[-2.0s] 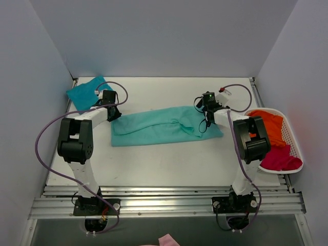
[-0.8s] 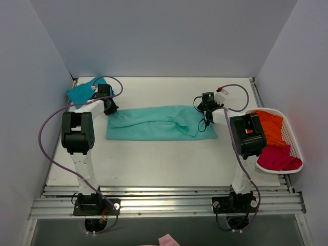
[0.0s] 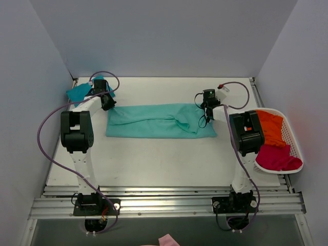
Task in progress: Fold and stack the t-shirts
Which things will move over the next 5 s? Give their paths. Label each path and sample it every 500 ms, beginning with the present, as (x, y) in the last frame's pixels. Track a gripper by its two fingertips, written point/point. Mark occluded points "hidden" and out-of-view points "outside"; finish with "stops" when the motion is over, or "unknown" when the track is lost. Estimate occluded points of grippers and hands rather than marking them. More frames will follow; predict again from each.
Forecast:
mint green t-shirt: (160, 121) (157, 112) (155, 105) (155, 105) (155, 105) (155, 105) (155, 105) (156, 105) (158, 105) (161, 107) (165, 119)
left gripper: (116, 103)/(114, 105) (113, 94)/(111, 97) (113, 82)/(106, 93) (105, 76)/(91, 70) (107, 106)/(95, 96) (110, 110)/(97, 117) (109, 110)/(104, 116) (110, 108)/(108, 111) (118, 114)/(116, 117) (135, 131)/(133, 134) (166, 148)/(165, 154)
right gripper: (201, 105)/(203, 107) (200, 97)/(202, 100) (203, 86)/(208, 93) (188, 90)/(196, 99) (166, 106)/(175, 113) (171, 112)/(180, 119) (178, 118)/(186, 124) (184, 124)/(189, 127) (188, 115)/(191, 117) (188, 103)/(191, 105) (189, 97)/(192, 100)

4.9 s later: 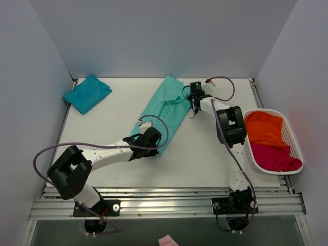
mint green t-shirt: (163, 115) (172, 131) (172, 131) (172, 131) (172, 132) (172, 132) (171, 134) (171, 135) (168, 137) (165, 138) (167, 134)
left gripper: (158, 151)/(156, 153) (190, 137)/(190, 157) (161, 147)/(162, 164) (151, 149)/(154, 166) (154, 147)/(161, 164) (155, 147)/(163, 163) (151, 150)/(159, 166) (151, 158)/(155, 169) (151, 171)/(151, 174) (149, 175)/(147, 177) (149, 157)/(147, 160)
right gripper: (188, 97)/(190, 99) (193, 97)/(199, 103) (191, 133)/(200, 139) (190, 157)/(200, 163) (183, 165)/(192, 171) (181, 171)/(189, 177) (177, 175)/(184, 180) (175, 177)/(180, 181) (179, 178)/(182, 180) (181, 177)/(184, 179) (184, 161)/(187, 162)

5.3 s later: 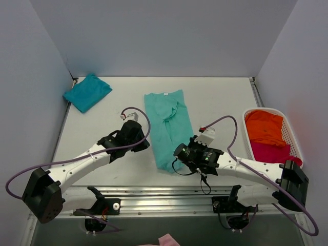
mint green t-shirt: (169, 131) (169, 133) (170, 134) (171, 134) (171, 134) (171, 134) (171, 134) (171, 133) (170, 134) (167, 137) (166, 138)
left gripper: (149, 144)/(148, 147) (152, 143)/(159, 162) (161, 161)/(165, 181) (171, 170)/(172, 191) (170, 160)/(173, 180) (169, 162)/(172, 182) (170, 161)/(173, 179) (171, 160)/(173, 169) (165, 159)/(166, 162) (158, 158)/(159, 161) (156, 155)/(161, 174)
right gripper: (187, 149)/(189, 150) (183, 140)/(192, 144) (185, 143)/(198, 150) (188, 149)/(201, 155) (188, 150)/(200, 155) (186, 150)/(199, 155) (187, 149)/(199, 155) (188, 149)/(200, 154) (186, 156)/(199, 161) (183, 166)/(196, 171) (180, 170)/(194, 174)

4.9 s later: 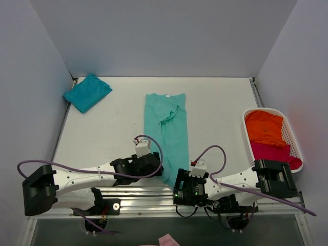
left gripper: (157, 153)/(162, 172) (153, 164)/(158, 182) (154, 173)/(159, 187) (154, 175)/(160, 188) (151, 174)/(158, 186) (147, 175)/(154, 185) (147, 171)/(156, 178) (150, 172)/(156, 176) (151, 173)/(154, 176) stops
right gripper: (180, 170)/(194, 174) (181, 170)/(194, 174) (178, 170)/(192, 173) (177, 172)/(191, 176) (176, 175)/(189, 179) (177, 175)/(190, 179) (178, 174)/(191, 178) (179, 171)/(191, 176) (177, 175)/(189, 179) (174, 181)/(185, 184) (177, 182)/(184, 184)

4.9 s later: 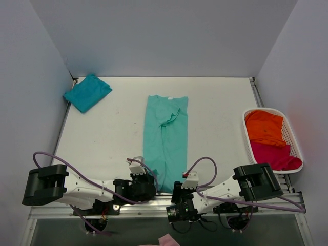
mint green t-shirt: (165, 143) (166, 143) (166, 145) (165, 144) (165, 135) stops
left gripper: (152, 174)/(154, 177) (153, 177)/(155, 180) (156, 179)/(157, 182) (155, 175)/(155, 179) (147, 155)/(146, 158) (155, 142)/(153, 145) (152, 113)/(141, 122) (143, 106)/(127, 92) (140, 116)/(125, 102) (139, 116)/(124, 102) (138, 116)/(123, 103)
right gripper: (177, 182)/(184, 184) (181, 182)/(184, 184) (183, 178)/(185, 179) (182, 173)/(184, 174) (185, 149)/(188, 150) (179, 136)/(181, 137) (172, 116)/(174, 118) (185, 124)/(188, 126) (166, 140)/(169, 141) (161, 146)/(164, 148) (156, 145)/(158, 146)

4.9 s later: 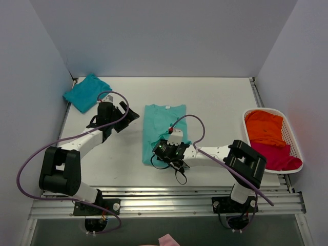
mint green t-shirt: (166, 136) (164, 125) (163, 119) (162, 118) (162, 118) (157, 115) (152, 117) (152, 120) (148, 125) (145, 128) (147, 129)
left gripper: (138, 116)/(123, 103) (137, 117)/(121, 103) (146, 123)/(130, 110) (152, 132)/(139, 118) (151, 134)/(146, 131) (150, 135)/(148, 137) (149, 138)/(147, 140) (146, 141)/(144, 143) (137, 146)/(136, 149) (133, 150)/(131, 153) (134, 151)/(132, 154)
right gripper: (156, 148)/(159, 149) (153, 133)/(156, 134) (152, 124)/(154, 126) (152, 122)/(154, 124) (152, 121)/(155, 123) (151, 116)/(153, 118) (146, 107)/(148, 109) (155, 105)/(158, 106) (165, 125)/(169, 131) (164, 148)/(168, 155) (163, 151)/(166, 153)

